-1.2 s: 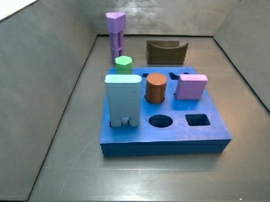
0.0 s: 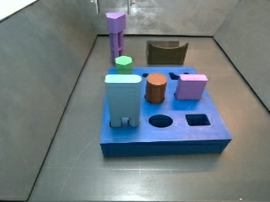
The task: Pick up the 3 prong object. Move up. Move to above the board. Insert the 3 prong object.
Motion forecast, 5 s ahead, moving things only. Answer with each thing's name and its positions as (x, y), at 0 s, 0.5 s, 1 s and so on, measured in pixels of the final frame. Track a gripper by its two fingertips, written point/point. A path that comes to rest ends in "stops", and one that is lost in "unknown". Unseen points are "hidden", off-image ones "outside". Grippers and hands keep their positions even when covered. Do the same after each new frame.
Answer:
purple three-prong peg: (116, 37) (116, 37) (115, 37) (115, 35) (118, 32) (116, 21) (112, 8) (110, 3) (110, 1) (112, 3) (120, 6)
gripper: (128, 14)/(102, 14) (128, 19)/(101, 20) (122, 21)/(106, 22) (121, 20)/(108, 20) (124, 18)/(111, 18) (124, 2)/(110, 3) outside outside outside outside outside

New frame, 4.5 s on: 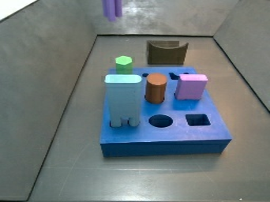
purple three-prong peg: (112, 3) (120, 6) (128, 8) (136, 8) (143, 8) (154, 14) (162, 21) (162, 27) (159, 34) (156, 40) (154, 47)
gripper: outside outside outside outside outside outside outside outside (172, 12)/(154, 11) (168, 20)/(150, 19) (167, 25)/(150, 25)

